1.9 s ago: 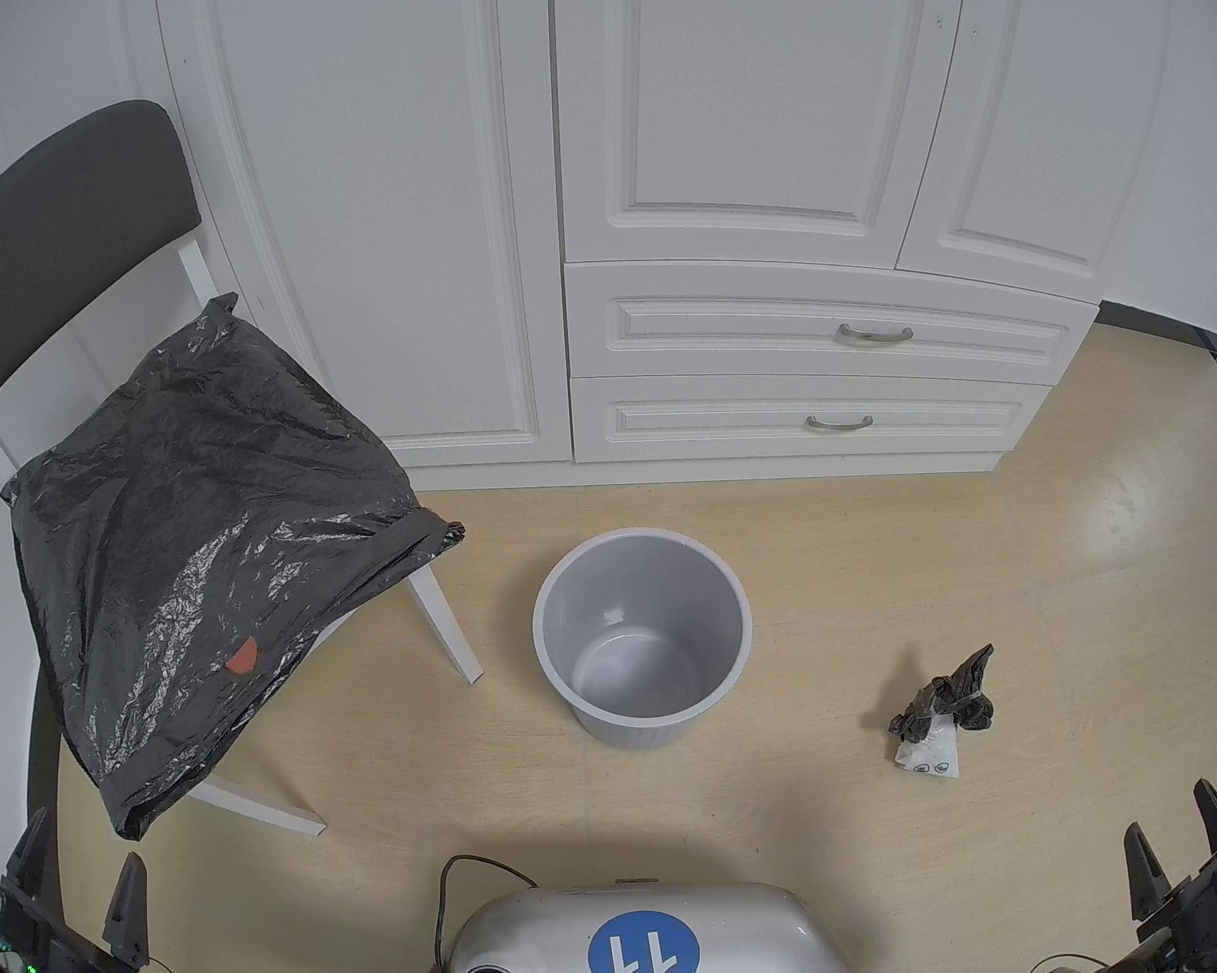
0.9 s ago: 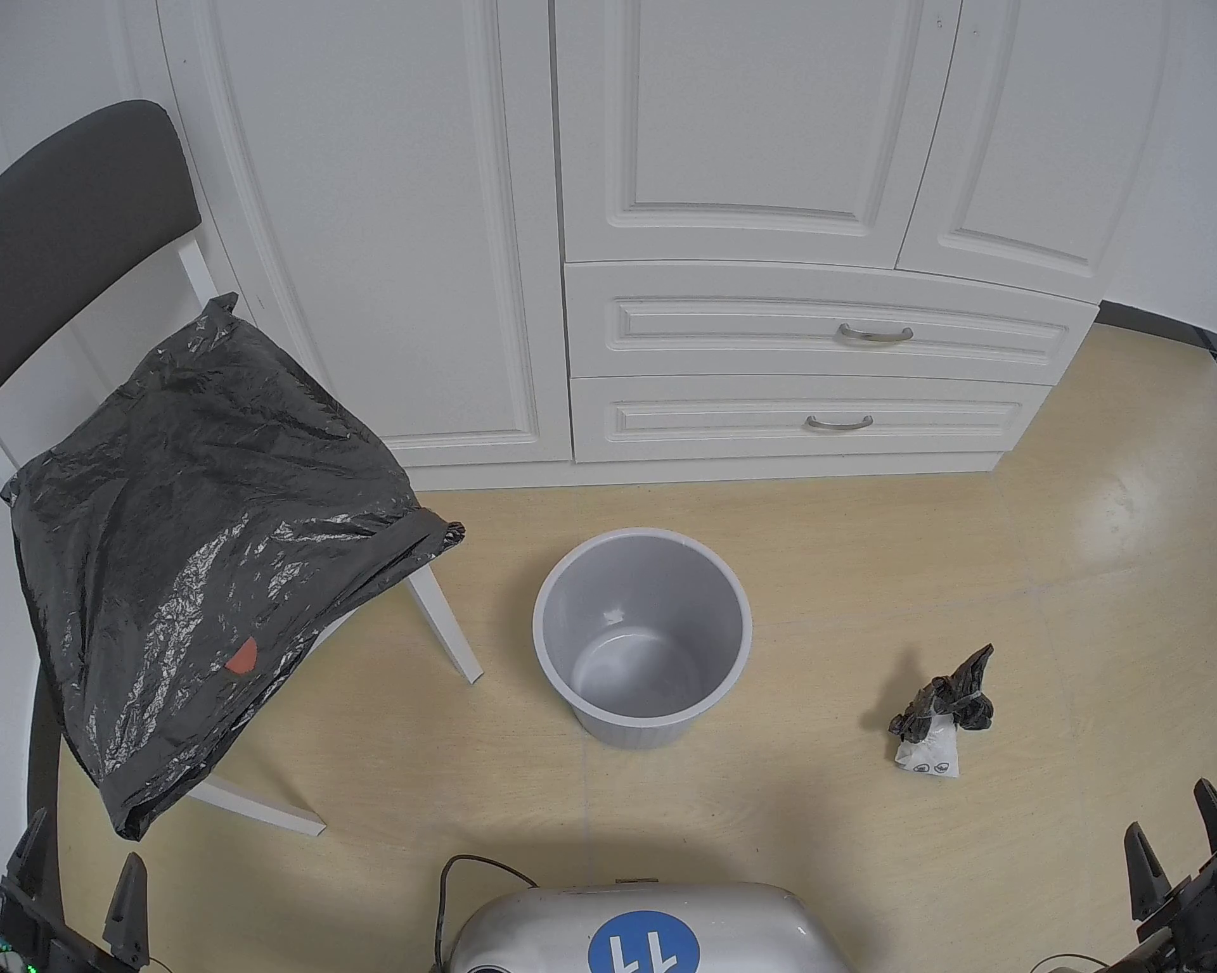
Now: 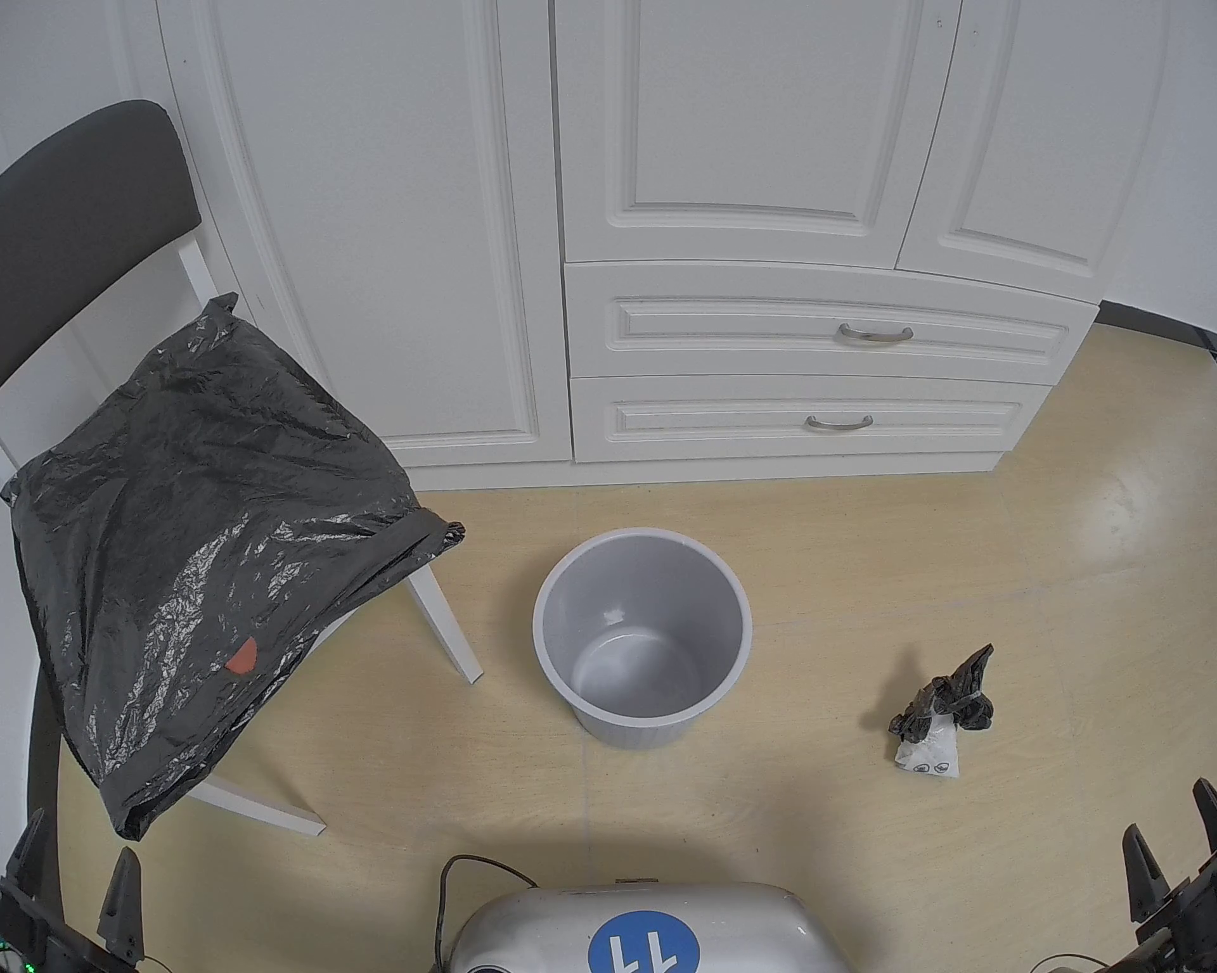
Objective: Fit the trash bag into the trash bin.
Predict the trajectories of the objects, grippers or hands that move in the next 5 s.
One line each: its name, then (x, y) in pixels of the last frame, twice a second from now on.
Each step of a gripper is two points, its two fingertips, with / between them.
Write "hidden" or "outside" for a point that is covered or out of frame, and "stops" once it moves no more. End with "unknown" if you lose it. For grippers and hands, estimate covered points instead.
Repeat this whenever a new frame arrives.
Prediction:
robot's left gripper: (49, 818)/(132, 855) (18, 788)/(92, 825) outside/(30, 731) (56, 612)/(151, 702) (112, 663)/(199, 759) (115, 675)/(200, 774) (118, 690)/(198, 787) (121, 668)/(201, 760) (89, 603)/(165, 703) (94, 622)/(168, 722) (126, 642)/(198, 744)
robot's right gripper: (1131, 830)/(1196, 786) (1167, 796)/outside (1197, 738)/outside (1196, 586)/outside (1152, 600)/(1214, 571) (1141, 623)/(1207, 582) (1135, 636)/(1202, 592) stops

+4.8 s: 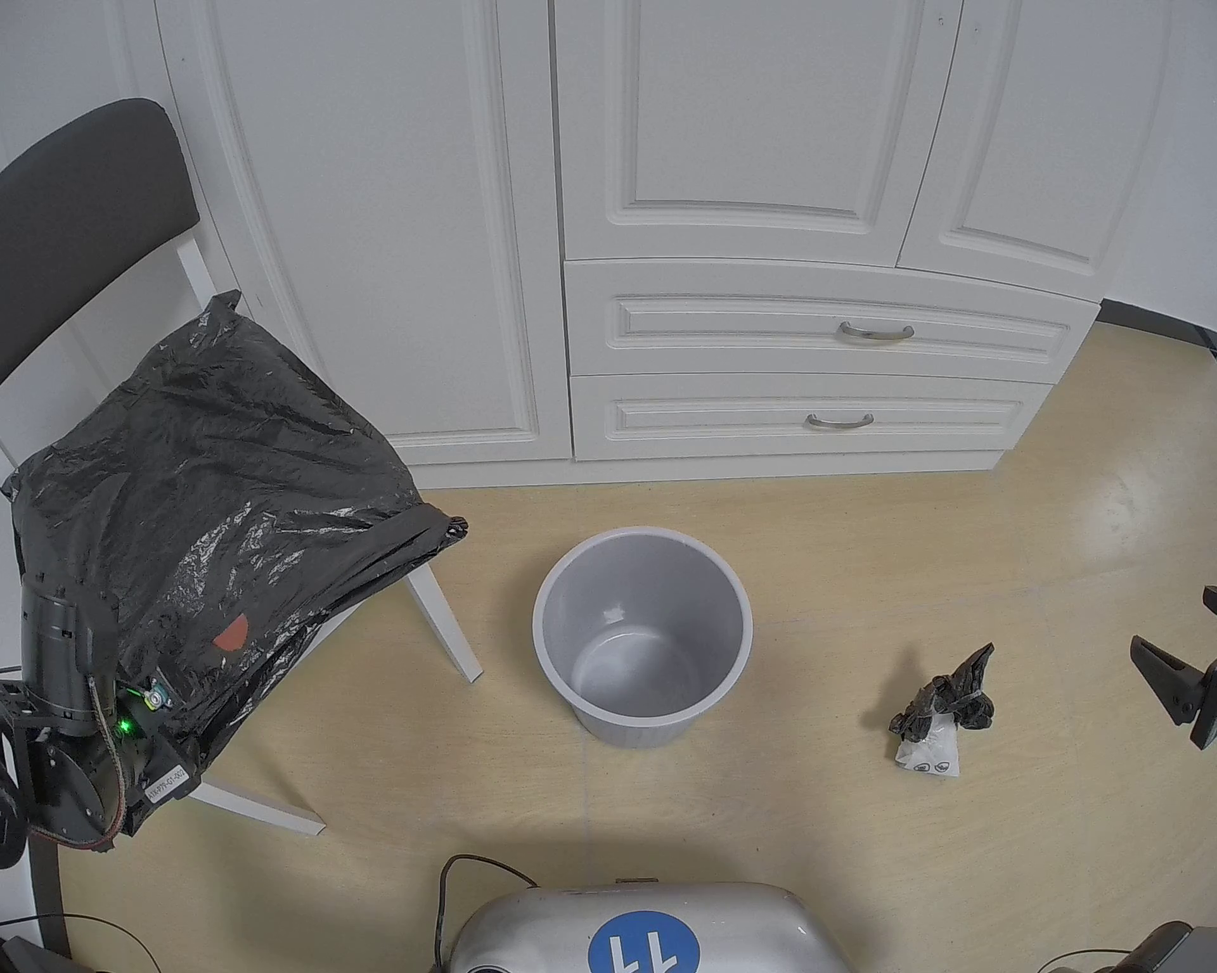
black plastic trash bag: (207, 544) (213, 544) (215, 545) (216, 537) (230, 525) (231, 525) stops
robot's left gripper: (117, 641)/(189, 743) (146, 648)/(216, 749) (145, 656)/(212, 757) (107, 613)/(182, 712) (92, 564)/(176, 657) (61, 558)/(147, 646) (86, 555)/(169, 641) (115, 571)/(193, 657) (125, 569)/(202, 653) (129, 569)/(206, 652) (165, 589)/(170, 594)

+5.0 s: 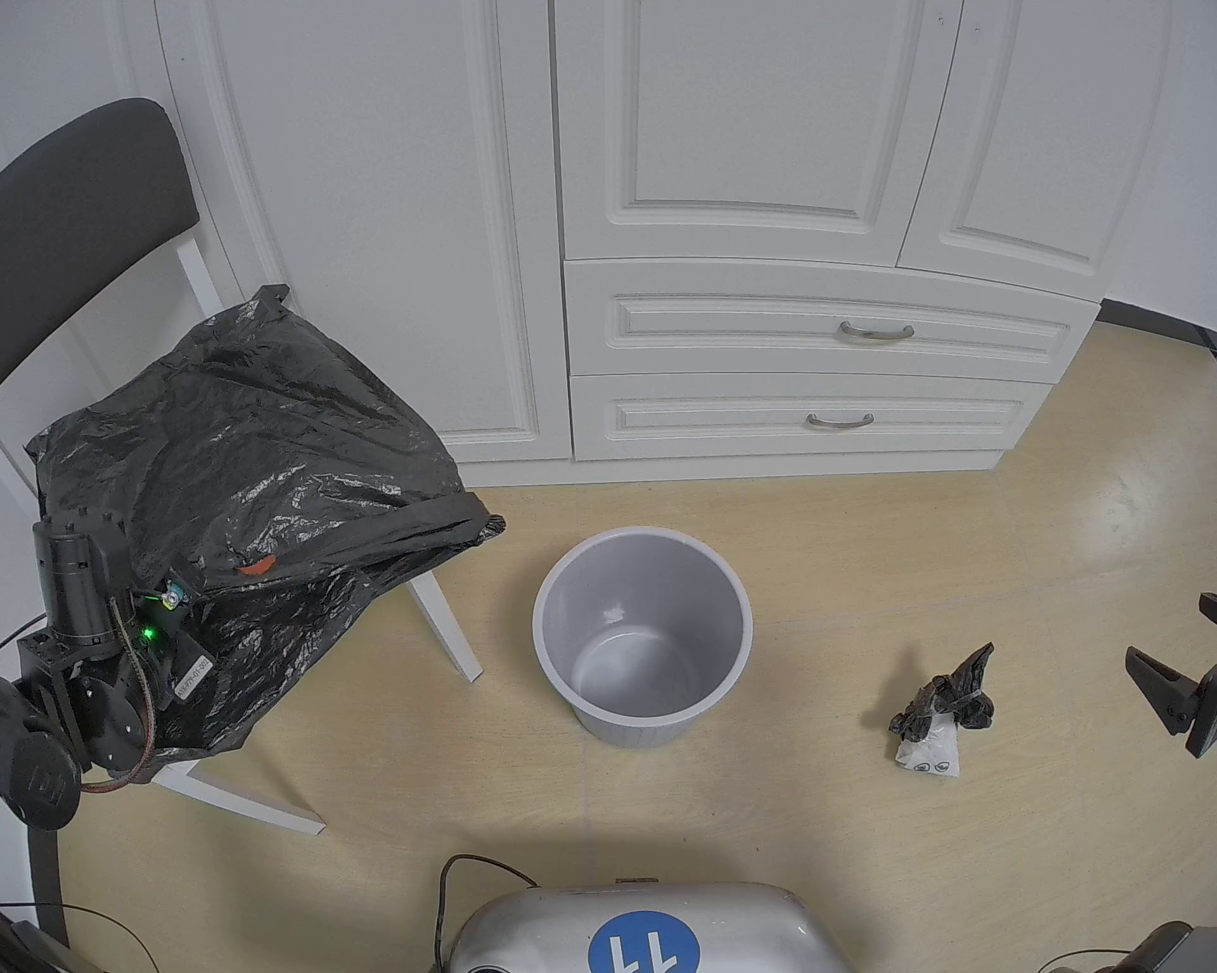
black plastic trash bag: (240, 521) (257, 507) (267, 503) (273, 506) (284, 499) (318, 490) (379, 496) (455, 487) (482, 464) (472, 439) (464, 437)
robot's left gripper: (165, 589)/(170, 594) (205, 563)/(210, 567) (218, 547)/(224, 549) (195, 561)/(201, 563) (202, 521)/(207, 523) (244, 507)/(249, 508) (297, 385)/(303, 385) (346, 306)/(353, 305) (341, 263)/(348, 261) (320, 244)/(327, 242) (347, 232)/(355, 230)
robot's right gripper: (1132, 653)/(1201, 601) (1137, 655)/(1206, 599) (1138, 660)/(1208, 603) (1137, 662)/(1207, 606) (1134, 683)/(1207, 614) (1148, 665)/outside (1119, 608)/(1174, 557) (936, 645)/(1003, 589) (687, 716)/(817, 678) (567, 685)/(697, 689) (477, 699)/(600, 718)

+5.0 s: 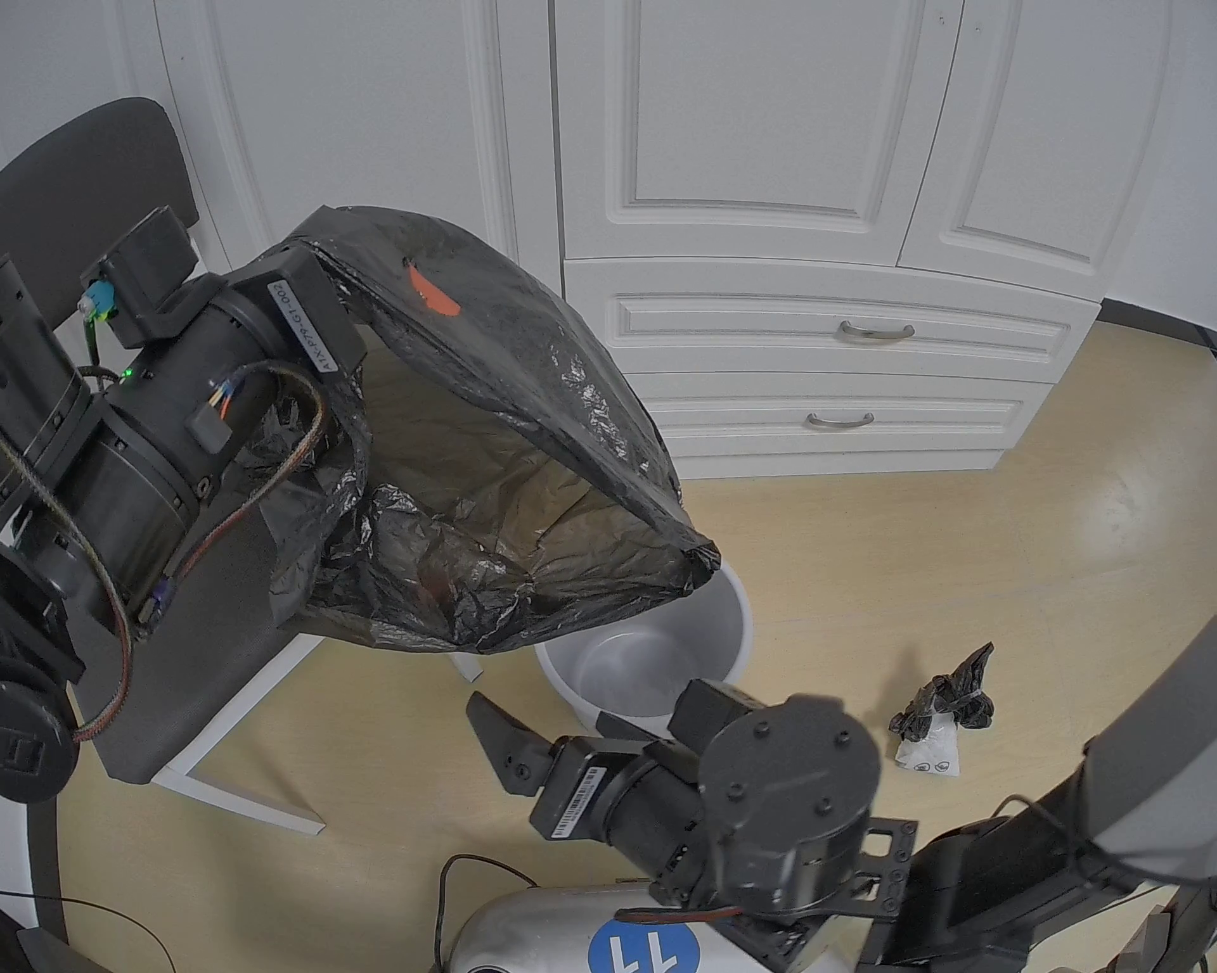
black plastic trash bag: (464, 437) (485, 449) (482, 451) (492, 446) (535, 439) (578, 431) (724, 471) (811, 498) (809, 507) (792, 535) (744, 599)
robot's left gripper: (347, 232)/(355, 230) (354, 256)/(361, 254) (347, 250)/(354, 248) (344, 244)/(351, 242) (342, 246)/(350, 243) (358, 267)/(366, 265) (522, 372)/(531, 372) (589, 435)/(598, 436) (594, 453)/(602, 453) (572, 430)/(579, 430) (514, 504)/(592, 511)
robot's right gripper: (477, 699)/(600, 718) (455, 655)/(568, 689) (498, 597)/(602, 640) (503, 605)/(579, 636) (569, 603)/(575, 605) (756, 561)/(762, 560) (968, 516)/(972, 516) (1028, 467)/(1032, 467) (1031, 484)/(1035, 483) (998, 551)/(1002, 549) (889, 675)/(894, 670)

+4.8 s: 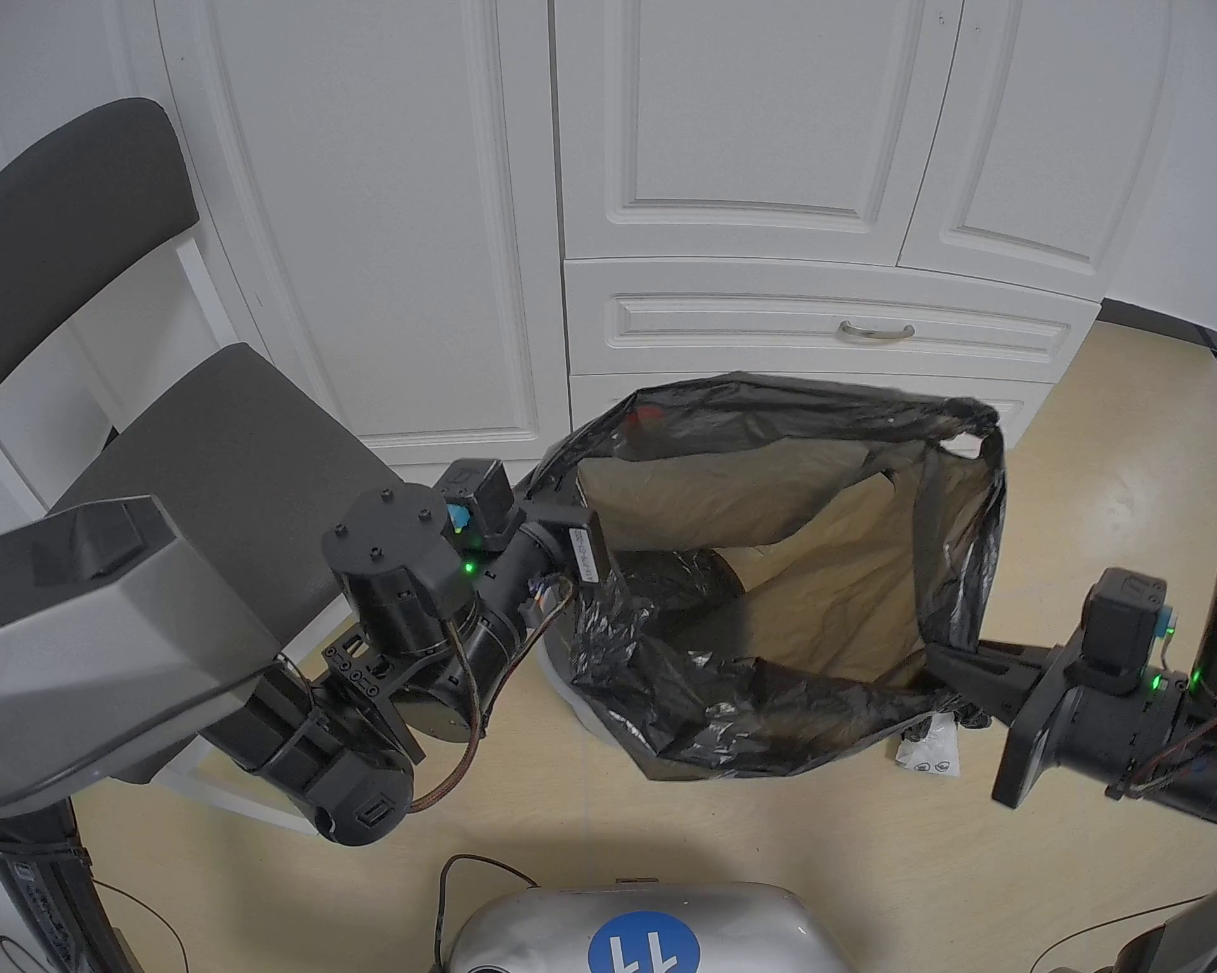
black plastic trash bag: (768, 568) (707, 646) (687, 648) (679, 629) (677, 616) (675, 603) (675, 601) (675, 601) (677, 596) (680, 610) (696, 632)
robot's left gripper: (560, 467)/(570, 468) (477, 551)/(592, 569) (425, 573)/(539, 597) (424, 662)/(534, 674) (444, 703)/(546, 714) (470, 701)/(565, 705) (479, 722)/(572, 723) (488, 724)/(581, 728) (537, 733)/(542, 733) (512, 691)/(517, 691) (499, 648)/(504, 649)
robot's right gripper: (933, 653)/(938, 649) (846, 682)/(852, 677) (818, 692)/(824, 688) (792, 632)/(798, 630) (781, 589)/(787, 588) (782, 573)/(788, 572) (783, 571)/(790, 570) (784, 573)/(790, 572) (788, 572)/(795, 571) (855, 637)/(861, 634) (820, 711)/(927, 631)

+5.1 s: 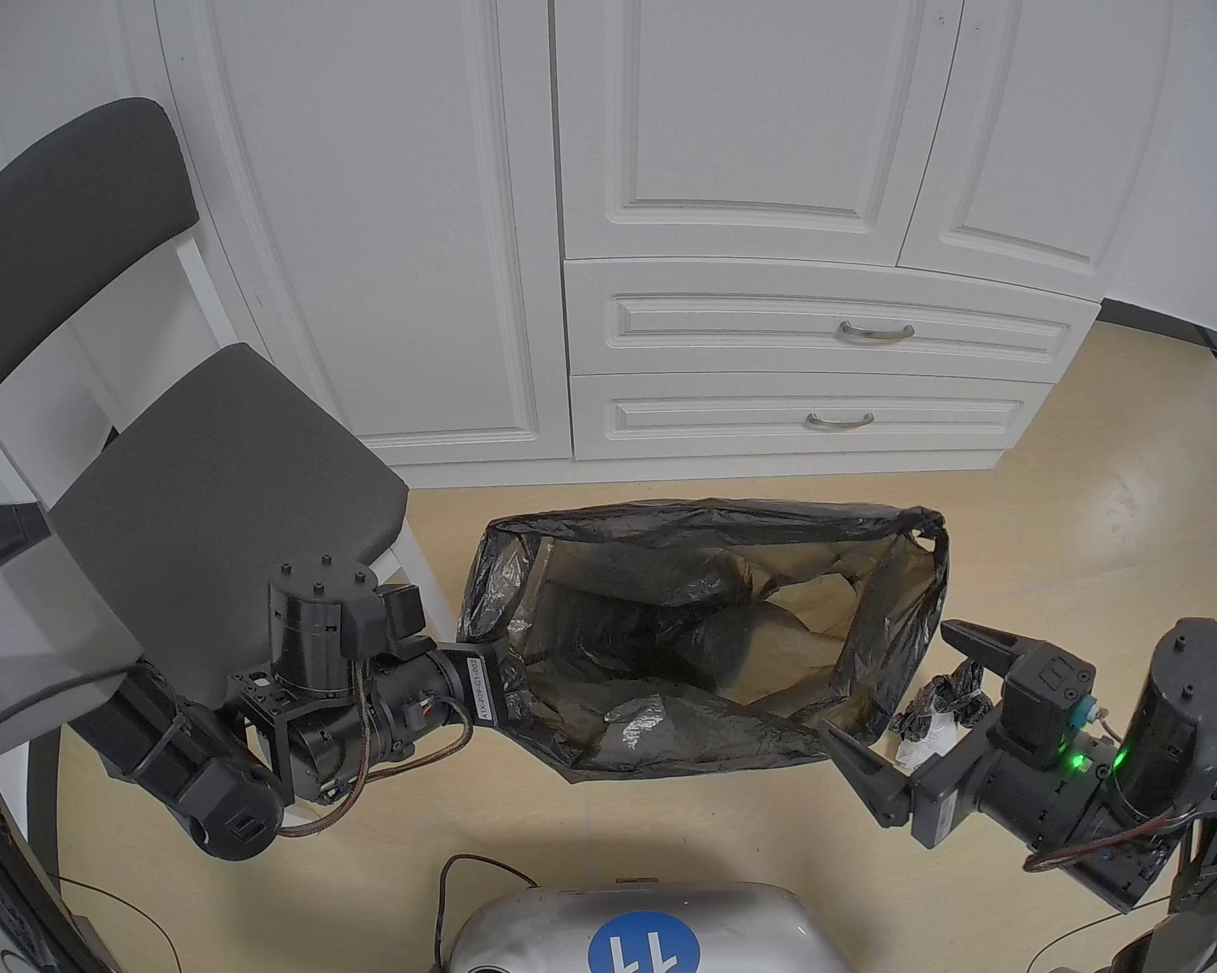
black plastic trash bag: (700, 637) (690, 686) (667, 701) (671, 686) (700, 648) (688, 611) (675, 579) (662, 554) (658, 542) stops
robot's left gripper: (499, 648)/(504, 649) (504, 644)/(510, 644) (510, 641)/(516, 641) (552, 602)/(558, 602) (648, 487)/(656, 487) (650, 448)/(658, 447) (630, 424)/(638, 422) (615, 401)/(623, 398) (607, 377)/(615, 374) (592, 364)/(600, 361) (585, 362)/(593, 359)
robot's right gripper: (827, 724)/(944, 630) (914, 680)/(1022, 596) (871, 762)/(972, 664) (749, 836)/(858, 739) (674, 776)/(806, 713) (598, 738)/(737, 702) (652, 743)/(779, 705) (723, 677)/(845, 648) (794, 618)/(906, 602) (816, 640)/(920, 614) (805, 642)/(897, 613)

